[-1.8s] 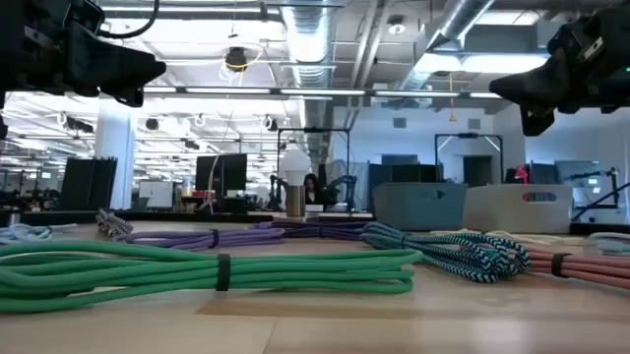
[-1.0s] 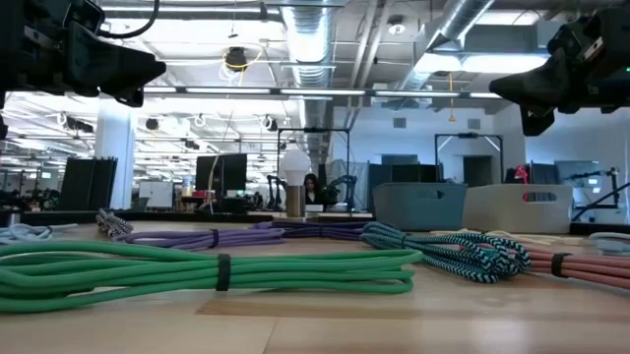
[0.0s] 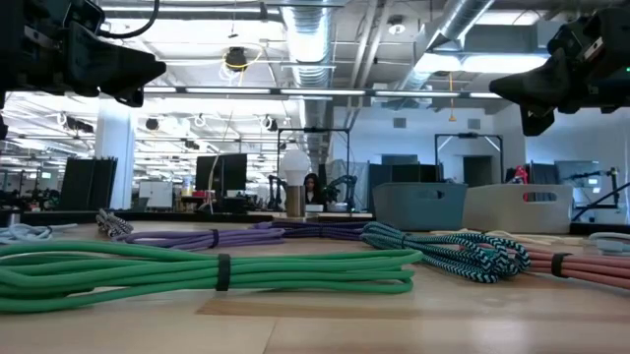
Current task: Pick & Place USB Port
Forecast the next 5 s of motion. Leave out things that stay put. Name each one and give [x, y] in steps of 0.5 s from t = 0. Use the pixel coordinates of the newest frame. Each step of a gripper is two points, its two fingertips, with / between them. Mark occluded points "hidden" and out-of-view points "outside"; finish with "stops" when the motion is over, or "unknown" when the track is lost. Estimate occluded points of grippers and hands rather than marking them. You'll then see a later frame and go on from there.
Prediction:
robot's right gripper: [490, 90]/[490, 91] [490, 90]/[490, 91] [490, 90]/[490, 91] [490, 90]/[490, 91] [490, 91]/[490, 91] [490, 90]/[490, 90] [490, 90]/[490, 90] [490, 90]/[490, 90] [490, 90]/[490, 91] [490, 90]/[490, 90] [490, 70]/[490, 70]

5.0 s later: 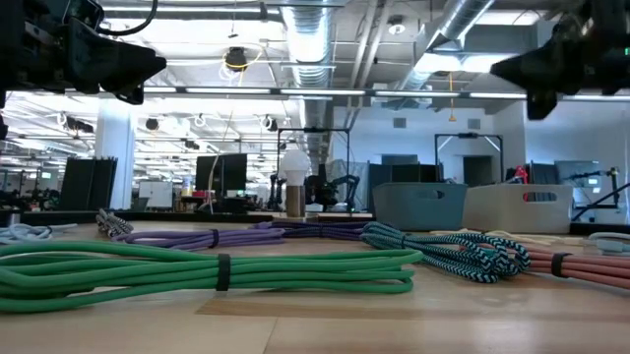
cream USB cable: [504, 237] [504, 237] [504, 237] [504, 237] [504, 237] [504, 237] [498, 220] [488, 190] [484, 154] [499, 113] [510, 116]
robot's left gripper: [166, 64]/[156, 57] [170, 69]/[162, 63] [171, 70]/[163, 64] stops
robot's right gripper: [490, 70]/[490, 70] [501, 107]/[501, 108] [492, 121]/[492, 121] [508, 165]/[511, 167] [498, 200]/[506, 202] [488, 235]/[500, 234] [493, 250]/[499, 248] [480, 224]/[480, 224] [479, 149]/[479, 149] [499, 107]/[499, 107] [509, 114]/[509, 114]

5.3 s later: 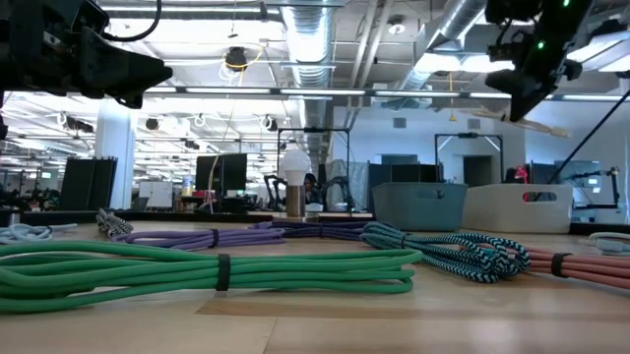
cream USB cable: [518, 122] [518, 162] [514, 179] [513, 186] hidden hidden hidden hidden hidden hidden hidden
robot's left gripper: [172, 74]/[164, 68] [172, 76]/[165, 70] [175, 93]/[167, 88] [176, 94]/[168, 89] [176, 93]/[168, 88] [176, 90]/[169, 85] [176, 89]/[169, 83] [188, 107]/[183, 103] [221, 122]/[218, 119] [251, 144]/[250, 140] [290, 146]/[289, 143]
robot's right gripper: [514, 122]/[514, 122] [506, 163]/[506, 163] [511, 179]/[511, 179] [512, 188]/[514, 187] [508, 187]/[513, 184] [433, 143]/[437, 146] [388, 90]/[388, 95] [408, 26]/[408, 27] [454, 36]/[453, 36] [470, 55]/[470, 56] [465, 59]/[465, 59]

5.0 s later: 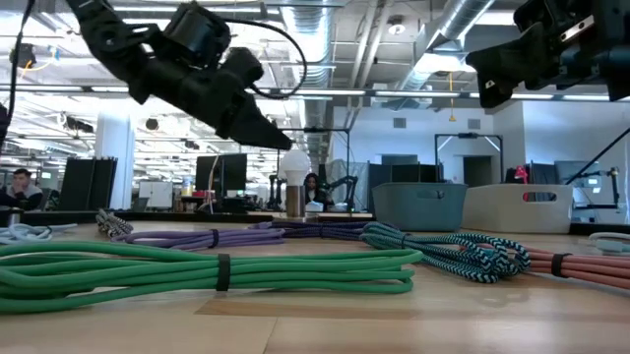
dark purple cable: [319, 230] [319, 230] [319, 230] [319, 230] [323, 223] [327, 216] [342, 183] [364, 132] [395, 134] [405, 152] [407, 152]
robot's left gripper: [291, 148]/[290, 145] [306, 165]/[301, 162] [304, 215]/[299, 214] [308, 236]/[303, 236] [306, 235]/[305, 235] [312, 229]/[312, 229] [343, 146]/[343, 146] [353, 129]/[354, 129] [394, 142]/[395, 142] [408, 152]/[409, 151] [405, 157]/[407, 156]
robot's right gripper: [465, 59]/[465, 59] [465, 59]/[465, 59] [465, 55]/[465, 55] [465, 55]/[465, 55] [465, 55]/[465, 55] [465, 55]/[465, 55] [463, 61]/[463, 61] [470, 51]/[470, 51] [491, 38]/[491, 38] [496, 37]/[496, 37] [496, 37]/[496, 37]

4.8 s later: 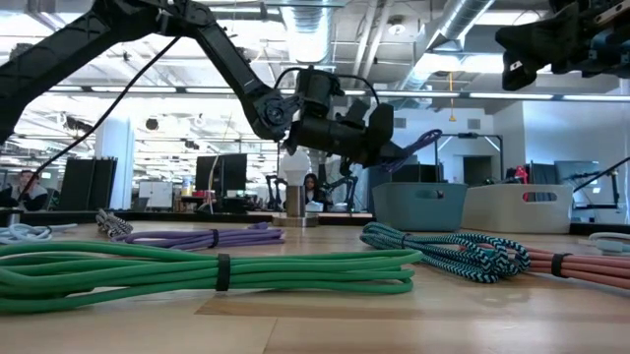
robot's left gripper: [407, 156]/[408, 155] [404, 158]/[408, 155] [412, 146]/[416, 142] [353, 112]/[353, 112] [256, 89]/[255, 89] [218, 104]/[218, 103] [212, 112]/[212, 111] [212, 99]/[212, 98] [206, 62]/[205, 61] stops
robot's right gripper: [496, 37]/[496, 37] [496, 37]/[496, 37] [496, 37]/[496, 37] [496, 45]/[496, 45] [497, 45]/[497, 45] [497, 46]/[497, 46] [497, 55]/[497, 55] [498, 60]/[498, 60] [492, 41]/[492, 41] [493, 22]/[493, 22] [492, 56]/[492, 56]

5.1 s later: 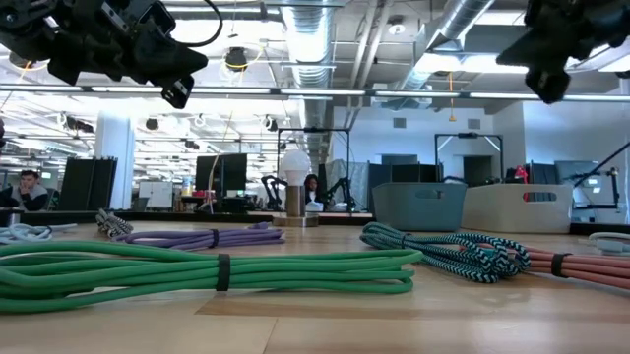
pale blue USB cable: [622, 243] [622, 243] [622, 243] [622, 243] [622, 243] [621, 241] [608, 210] [578, 162] [540, 141] [501, 120] [502, 159]
robot's left gripper: [206, 62]/[205, 61] [206, 63]/[205, 62] [206, 63]/[205, 62] [206, 64]/[205, 63] [207, 69]/[206, 68] [209, 75]/[209, 74] stops
robot's right gripper: [499, 66]/[499, 66] [562, 101]/[562, 101] outside outside outside outside [628, 208]/[628, 208] [571, 141]/[571, 141] [518, 103]/[518, 103] [493, 112]/[493, 112] [497, 160]/[497, 160]

